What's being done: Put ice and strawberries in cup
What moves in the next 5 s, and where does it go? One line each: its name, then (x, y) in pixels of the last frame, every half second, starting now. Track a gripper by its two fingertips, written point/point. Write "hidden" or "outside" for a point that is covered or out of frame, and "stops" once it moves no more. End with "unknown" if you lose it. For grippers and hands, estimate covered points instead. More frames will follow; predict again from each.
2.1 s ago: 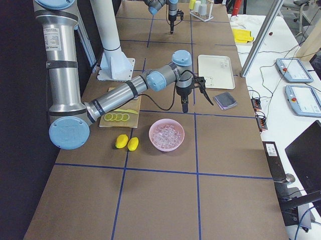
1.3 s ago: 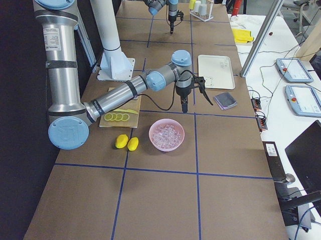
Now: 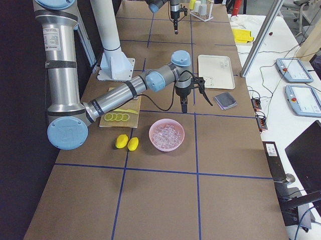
left gripper: (176, 34)/(176, 33) (174, 44)/(174, 43) (171, 54)/(171, 53) (171, 58)/(171, 57) (173, 56)/(173, 55) (176, 54)/(176, 53) (177, 30)/(177, 29) outside outside outside outside
right gripper: (185, 113)/(184, 111) (184, 113)/(184, 111) (184, 113)/(184, 111) (185, 113)/(184, 111) (186, 114)/(185, 112) (187, 114)/(186, 112) (197, 135)/(197, 133) (199, 147)/(198, 145) (199, 158)/(198, 156) (199, 166)/(197, 164) (197, 168)/(195, 165)

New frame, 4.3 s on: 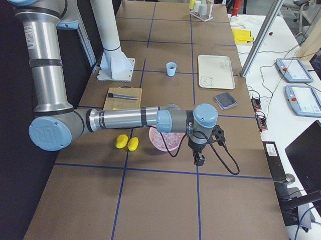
right gripper: (200, 166)/(198, 163) (197, 167)/(196, 165) (195, 169)/(194, 166) (193, 170)/(191, 167) (191, 171)/(189, 168) (189, 172)/(187, 169) (188, 172)/(186, 169) (189, 169)/(187, 166) (189, 166)/(187, 164) (189, 166)/(187, 164) (187, 167)/(185, 165)

